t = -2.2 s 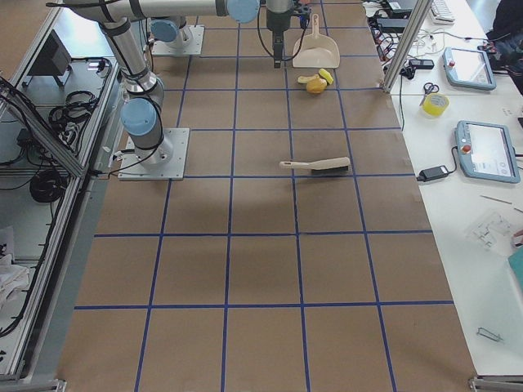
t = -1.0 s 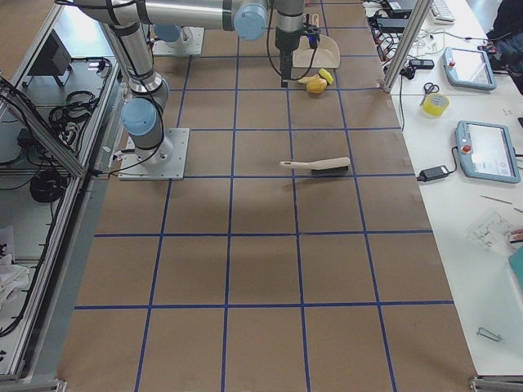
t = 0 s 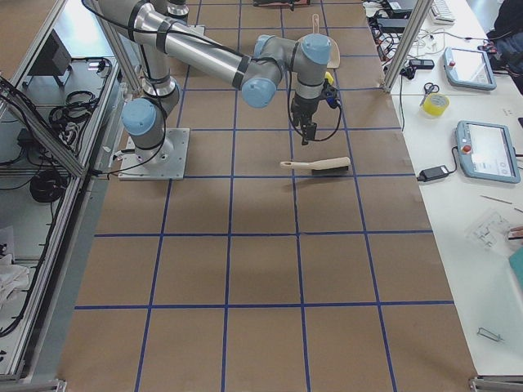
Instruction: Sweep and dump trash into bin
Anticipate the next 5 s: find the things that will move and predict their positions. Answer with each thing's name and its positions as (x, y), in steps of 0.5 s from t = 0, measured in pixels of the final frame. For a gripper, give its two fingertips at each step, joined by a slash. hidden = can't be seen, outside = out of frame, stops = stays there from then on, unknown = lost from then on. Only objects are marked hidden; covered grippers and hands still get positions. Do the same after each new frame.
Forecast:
beige hand brush: (320, 166) (320, 166) (320, 166) (320, 166) (320, 166) (319, 164) (319, 160) (324, 149) (324, 134) (319, 114) (313, 97)
robot's left gripper: (308, 6)/(293, 11) (318, 11)/(302, 15) (327, 16)/(311, 18) (324, 23)/(308, 23) (323, 24)/(308, 24) (319, 26)/(313, 26) stops
robot's right gripper: (295, 126)/(304, 144) (294, 144)/(303, 161) (292, 155)/(300, 173) (290, 157)/(296, 174) (290, 160)/(294, 175) (287, 164)/(289, 172) (285, 164)/(287, 169) (291, 154)/(292, 160) (295, 134)/(296, 139) (289, 108)/(289, 112) (280, 90)/(279, 95)

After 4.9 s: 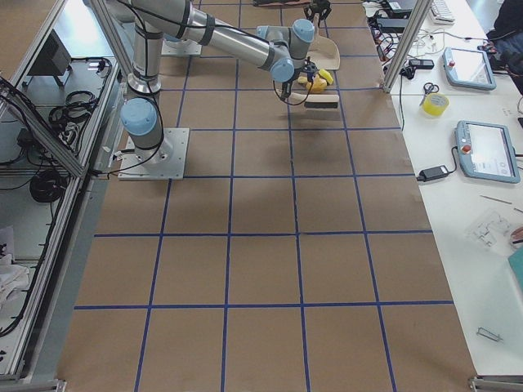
beige hand brush: (315, 100) (309, 90) (306, 76) (304, 60) (303, 59) (302, 58) (305, 64) (312, 77) (321, 111) (324, 132) (325, 144)
beige dustpan: (316, 51) (316, 51) (316, 51) (316, 51) (316, 51) (316, 51) (317, 50) (320, 46) (319, 25) hidden hidden
yellow sponge: (326, 76) (326, 76) (329, 68) (332, 59) (333, 59) (333, 59) (334, 58) (336, 53) (335, 31) hidden hidden
orange-brown bread roll: (316, 85) (317, 83) (319, 70) (320, 56) (322, 53) (323, 51) (325, 48) (326, 46) (325, 24) hidden hidden
pale croissant piece: (307, 79) (308, 78) (309, 66) (310, 52) (311, 51) (312, 51) (311, 50) (308, 50) (307, 29) hidden hidden
robot's left gripper: (319, 27)/(313, 27) (319, 27)/(313, 27) (319, 27)/(313, 27) (319, 27)/(313, 27) (319, 27)/(313, 27) (319, 27)/(313, 27) (319, 27)/(313, 27) (320, 23)/(314, 24) (318, 6)/(312, 7) outside outside
robot's right gripper: (282, 94)/(281, 98) (277, 83)/(277, 87) (278, 70)/(277, 74) (278, 52)/(277, 56) (276, 43)/(275, 47) (274, 51)/(273, 54) (274, 49)/(273, 53) (282, 71)/(281, 75) (287, 106)/(287, 110) (291, 135)/(291, 140) (294, 154)/(295, 159)

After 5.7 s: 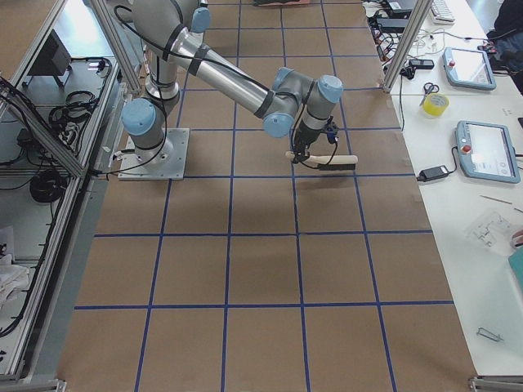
beige hand brush: (327, 161) (326, 161) (324, 161) (323, 160) (320, 161) (317, 161) stops
beige dustpan: hidden hidden hidden hidden hidden hidden (315, 10) (317, 30) (318, 43) (317, 45) (315, 47)
robot's left gripper: outside outside outside outside outside outside outside (322, 11)/(316, 11) (322, 18)/(316, 17) (321, 22)/(315, 21) (320, 23)/(314, 22)
robot's right gripper: (294, 158)/(294, 163) (291, 158)/(292, 163) (292, 155)/(292, 160) (290, 156)/(290, 161) (287, 156)/(288, 162) (289, 151)/(289, 164) (292, 130)/(292, 148) (294, 85)/(293, 102) (290, 65)/(290, 80) (287, 60)/(288, 75) (286, 60)/(287, 75)

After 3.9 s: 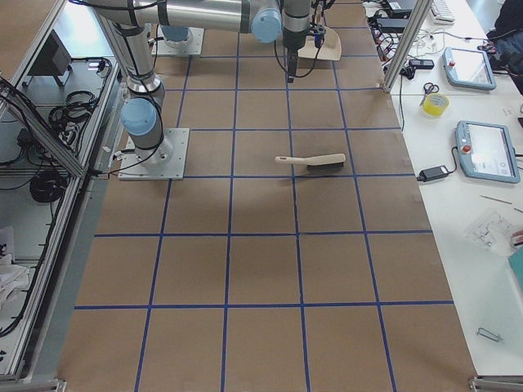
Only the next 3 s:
robot's left gripper: (322, 17)/(316, 16) (321, 21)/(315, 21) (320, 22)/(314, 22) (320, 22)/(313, 22) (318, 13)/(311, 13) (310, 1)/(302, 2) outside
robot's right gripper: (291, 68)/(290, 83) (287, 61)/(288, 75) (287, 61)/(287, 75) (281, 60)/(282, 74) (275, 62)/(277, 76) (275, 64)/(277, 79) (274, 68)/(275, 83)

